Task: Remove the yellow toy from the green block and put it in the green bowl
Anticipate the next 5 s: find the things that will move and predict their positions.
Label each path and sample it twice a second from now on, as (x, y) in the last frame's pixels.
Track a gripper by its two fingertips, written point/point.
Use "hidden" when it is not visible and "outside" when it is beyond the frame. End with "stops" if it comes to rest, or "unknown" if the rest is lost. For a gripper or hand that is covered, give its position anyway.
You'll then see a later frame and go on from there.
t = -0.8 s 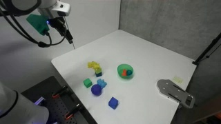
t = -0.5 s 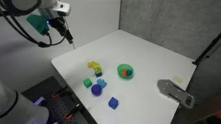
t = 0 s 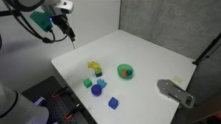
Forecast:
yellow star toy: (97, 66) (97, 66) (97, 66) (97, 66) (97, 66) (97, 66) (97, 66) (97, 64) (101, 60) (110, 58) (118, 63)
gripper: (73, 41)/(66, 35) (80, 40)/(73, 33) (86, 48)/(80, 41) (92, 56)/(87, 50) (95, 61)/(90, 55) (97, 65)/(92, 60) (96, 65)/(94, 62) (96, 64)/(95, 63) (100, 57)/(99, 56) (110, 55)/(109, 54) (119, 61)/(119, 60)

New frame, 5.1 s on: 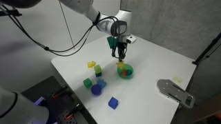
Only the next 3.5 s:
yellow star toy: (120, 64) (121, 67) (121, 70) (122, 72) stops
gripper: (120, 62)/(120, 60) (120, 61)/(118, 56) (112, 56)/(110, 50) (104, 49)/(100, 43) (93, 43)/(87, 38) (86, 40)/(81, 33) (87, 47)/(81, 40) (87, 48)/(79, 42)

